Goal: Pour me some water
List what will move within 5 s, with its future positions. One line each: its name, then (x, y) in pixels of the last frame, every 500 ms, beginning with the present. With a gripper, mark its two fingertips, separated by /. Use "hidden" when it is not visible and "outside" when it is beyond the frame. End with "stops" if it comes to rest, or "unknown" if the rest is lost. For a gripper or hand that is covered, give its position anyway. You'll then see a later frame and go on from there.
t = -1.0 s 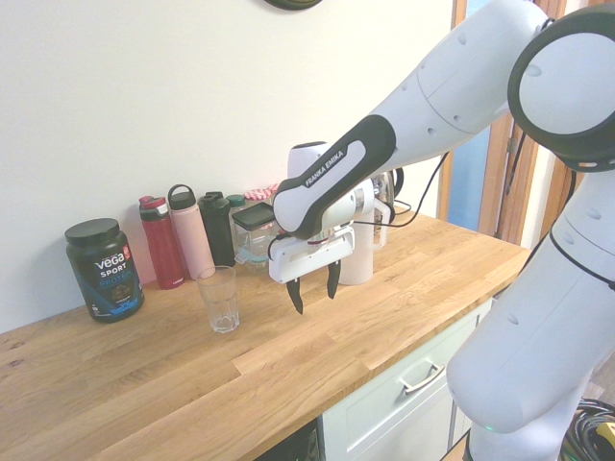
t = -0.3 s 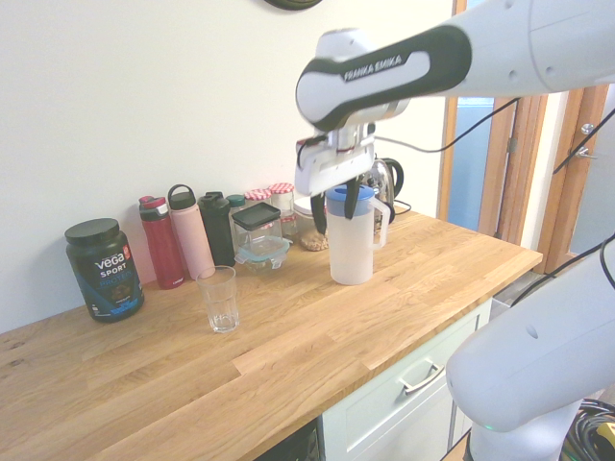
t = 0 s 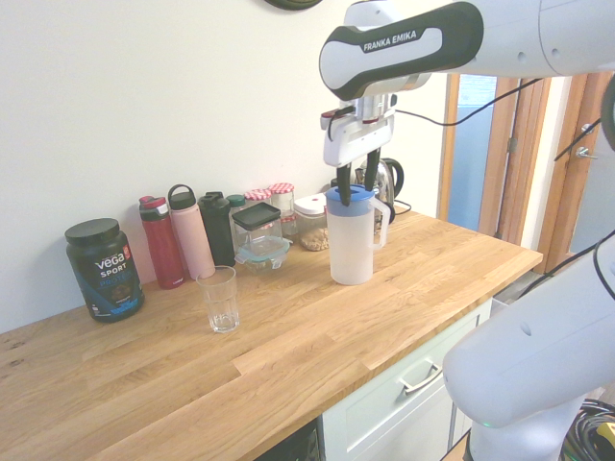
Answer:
translucent pitcher with blue lid: (353, 235) (353, 235) (353, 235) (353, 235) (353, 235) (350, 236) (350, 230) (323, 218) (302, 232) (281, 246) (278, 250)
robot gripper: (346, 206)/(368, 191) (378, 208)/(392, 198) (363, 227)/(380, 211) (368, 229)/(386, 213) (373, 230)/(389, 215) (373, 230)/(385, 218) (372, 220)/(379, 213) (348, 207)/(356, 200) (320, 215)/(326, 207) (293, 222)/(296, 215) (285, 224)/(287, 217)

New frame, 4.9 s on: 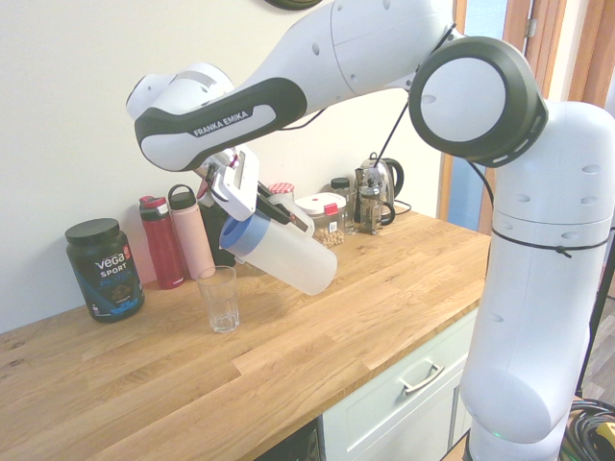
translucent pitcher with blue lid: (280, 249) (274, 253) (278, 249) (280, 251) (276, 240) (290, 231) (317, 226) (344, 221) (358, 224) (366, 228) (364, 230)
robot gripper: (287, 223)/(289, 215) (279, 228)/(282, 221) (282, 224)/(284, 217) (284, 226)/(285, 220) (286, 215)/(287, 208) (304, 209)/(307, 203) (333, 211)/(338, 206) (361, 213)/(369, 209) (373, 220)/(380, 216) (378, 226)/(385, 222) (376, 228)/(388, 223)

